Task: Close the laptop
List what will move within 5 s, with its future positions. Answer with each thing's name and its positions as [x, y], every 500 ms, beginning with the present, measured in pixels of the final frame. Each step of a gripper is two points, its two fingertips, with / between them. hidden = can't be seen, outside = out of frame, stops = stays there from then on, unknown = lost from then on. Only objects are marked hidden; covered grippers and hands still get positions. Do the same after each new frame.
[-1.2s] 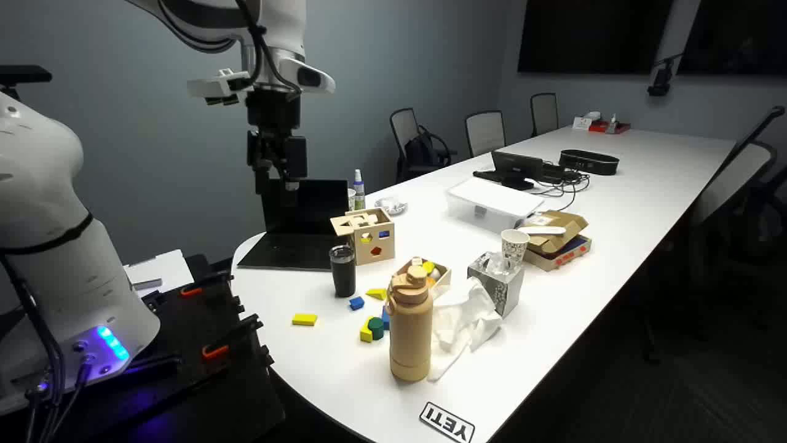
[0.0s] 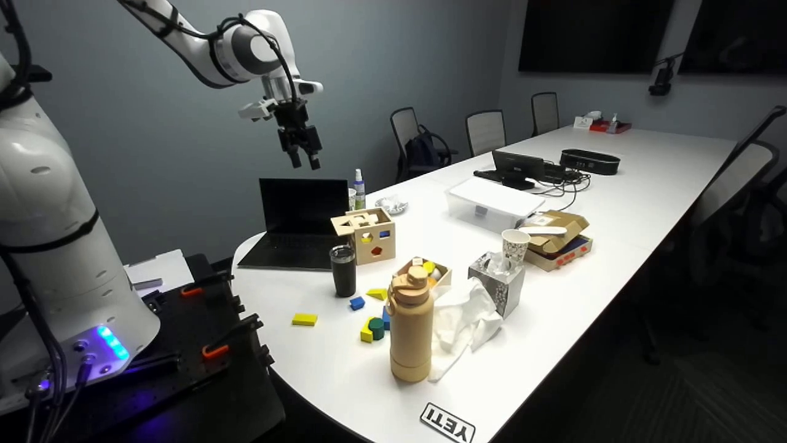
dark laptop: [299, 226] [299, 226] [299, 226] [299, 226] [299, 227] [298, 227] [296, 231] [295, 236] [293, 241] [292, 245] [292, 249]
gripper: [317, 169]/[299, 167] [317, 166]/[300, 159] [310, 170]/[292, 163] [310, 182]/[292, 175] [312, 185]/[294, 180] [311, 184]/[293, 184] [311, 184]/[292, 189] [314, 198]/[294, 205] [311, 219]/[290, 223] [305, 233]/[285, 235] [292, 256]/[272, 255]

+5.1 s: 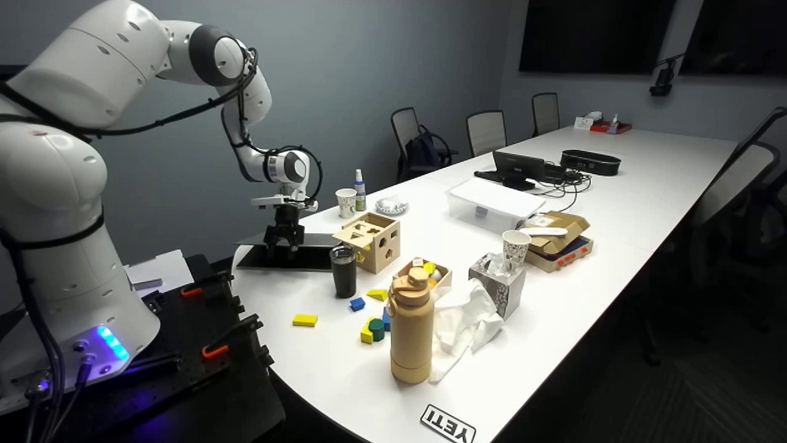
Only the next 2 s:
gripper: [291, 258]/[271, 257] [287, 263]/[269, 261] [284, 267]/[266, 264] [286, 259]/[269, 255] [308, 207]/[292, 201]

